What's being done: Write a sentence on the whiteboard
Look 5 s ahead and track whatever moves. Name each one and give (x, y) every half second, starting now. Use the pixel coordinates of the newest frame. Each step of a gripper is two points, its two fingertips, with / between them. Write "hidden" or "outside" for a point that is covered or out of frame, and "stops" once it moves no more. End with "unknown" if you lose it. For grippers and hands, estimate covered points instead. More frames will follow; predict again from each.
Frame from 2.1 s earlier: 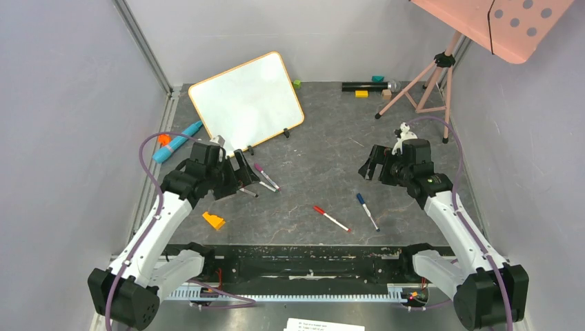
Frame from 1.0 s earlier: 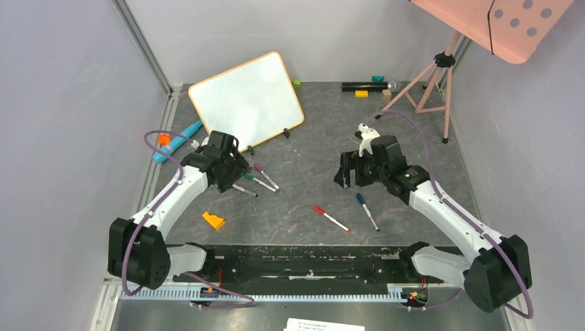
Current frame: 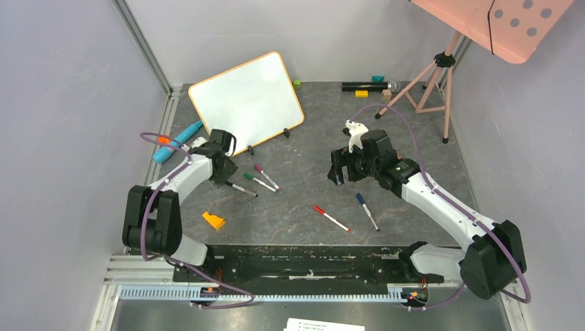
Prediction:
whiteboard with yellow frame: (246, 104) (246, 104) (246, 104) (246, 104) (246, 104) (246, 104) (246, 104) (246, 104) (247, 105) (253, 107) (271, 118)
robot's left gripper: (222, 183)/(230, 174) (225, 189)/(233, 180) (213, 181)/(227, 167) (209, 158)/(225, 143) (208, 140)/(221, 127) (207, 136)/(219, 126) (200, 134)/(211, 124) (205, 130)/(212, 123) (211, 125)/(213, 123) (218, 129)/(221, 127) (232, 137)/(236, 136)
robot's right gripper: (329, 176)/(348, 168) (329, 175)/(349, 167) (320, 145)/(339, 139) (298, 98)/(313, 97) (292, 91)/(302, 91) (291, 96)/(298, 95) (292, 96)/(296, 96) (291, 103)/(295, 104) (293, 105)/(295, 106) (300, 109)/(302, 109) (319, 123)/(321, 123)

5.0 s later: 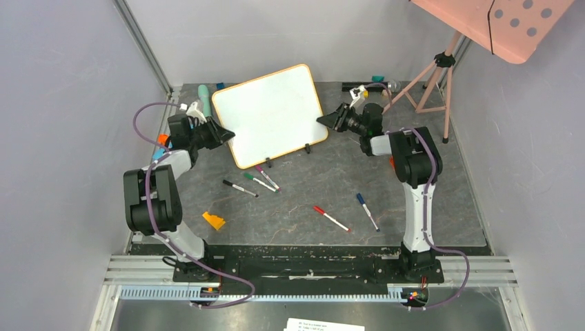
whiteboard with yellow frame: (270, 116) (287, 132) (301, 142) (310, 149) stops
robot's left gripper: (231, 136)/(235, 135) (244, 146)/(247, 145) (256, 151)/(260, 150) (263, 156)/(267, 156) (253, 158)/(269, 159) (227, 167)/(247, 159) (216, 193)/(235, 177) (207, 196)/(224, 179) (208, 189)/(222, 172) (219, 193)/(227, 182) (226, 180)/(226, 180)
robot's right gripper: (317, 120)/(319, 121) (334, 143)/(337, 143) (348, 159)/(351, 158) (356, 167)/(360, 167) (352, 168)/(369, 168) (369, 155)/(392, 159) (377, 174)/(402, 180) (379, 177)/(404, 184) (380, 173)/(405, 179) stops

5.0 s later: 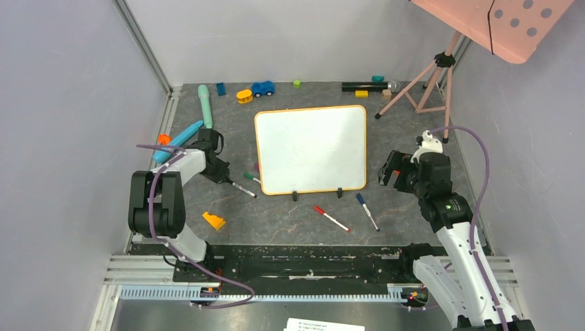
black marker with white barrel: (240, 187) (239, 178) (261, 175) (265, 162) (268, 155) (276, 151) (285, 147) (293, 163) (294, 169) stops
black marker cap: (229, 181) (225, 169) (247, 163) (251, 150) (255, 144) (264, 141) (273, 139) (279, 158) (278, 165) stops
robot's left gripper: (226, 180)/(226, 180) (221, 166)/(221, 166) (241, 156)/(241, 156) (249, 142)/(249, 142) (247, 141)/(247, 141) (247, 141)/(247, 141) (255, 156)/(257, 140) (276, 160)/(282, 149) (282, 165)/(284, 160) stops
robot's right gripper: (378, 171)/(404, 175) (356, 166)/(376, 166) (309, 167)/(322, 161) (280, 167)/(292, 160) (275, 163)/(279, 160) (272, 163)/(272, 163) (288, 159)/(288, 159) (307, 169)/(307, 169) (306, 175)/(306, 174) (304, 173)/(304, 173) (305, 170)/(306, 169)

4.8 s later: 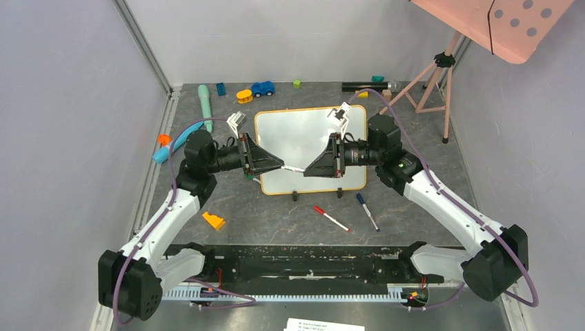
black marker with white barrel: (294, 169) (297, 166) (298, 165) (298, 162) (299, 156) (301, 153) (302, 152) (303, 153) (304, 154) (311, 156) (333, 160)
black marker cap: (277, 165) (280, 162) (282, 161) (282, 159) (281, 156) hidden hidden hidden hidden hidden (255, 157)
robot's left gripper: (284, 164)/(284, 163) (284, 164)/(284, 162) (284, 162)/(284, 160) (284, 161)/(285, 160) (284, 151)/(284, 151) (293, 152)/(293, 152) (294, 150)/(294, 150) (295, 152)/(295, 152) (295, 152)/(295, 152) (294, 153)/(294, 152) (259, 157)/(259, 157)
robot's right gripper: (305, 171)/(305, 171) (308, 168)/(308, 167) (309, 169)/(309, 168) (309, 169)/(310, 167) (309, 154)/(312, 154) (302, 151)/(303, 153) (302, 157)/(302, 158) (305, 154)/(305, 156) (305, 155)/(305, 155) (309, 158)/(309, 158) (330, 170)/(330, 170)

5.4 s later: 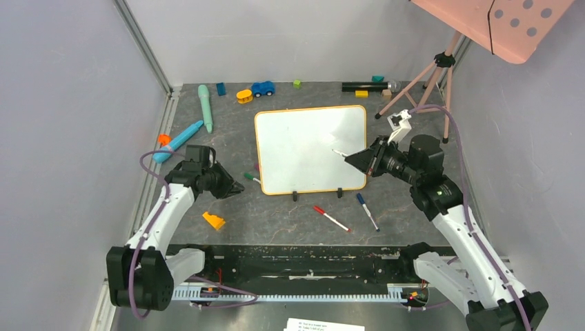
black marker with white barrel: (346, 156) (365, 162) (368, 164) (361, 160) (350, 158) (347, 156) (346, 149) (338, 138) (330, 127) (320, 114) (315, 110)
black marker cap: (240, 189) (234, 202) (236, 198) stops
robot's left gripper: (241, 190)/(242, 189) (234, 208)/(235, 207) (224, 209)/(240, 196) (229, 173)/(247, 158) (232, 149)/(248, 137) (235, 126)/(248, 115) (244, 116)/(256, 107) (249, 116)/(258, 111) (240, 116)/(251, 112) (248, 118)/(254, 114) (253, 119)/(256, 115)
robot's right gripper: (347, 157)/(348, 157) (365, 163)/(366, 164) (368, 166)/(369, 166) (360, 158)/(361, 158) (350, 156)/(351, 155) (343, 156)/(344, 155) (345, 150)/(346, 150) (335, 140)/(336, 140) (328, 127)/(329, 127) (316, 112)/(317, 112) (311, 111)/(312, 111)

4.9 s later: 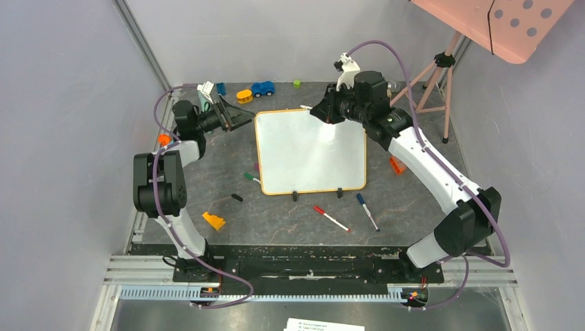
robot's left gripper: (252, 119)/(255, 115) (256, 119)/(256, 118) (260, 125)/(260, 125) (261, 129)/(261, 129) (270, 131)/(269, 131) (268, 129)/(268, 130) (260, 142)/(261, 142) (251, 141)/(252, 142) (251, 147)/(252, 147) (252, 143)/(254, 143) (260, 141)/(261, 142)

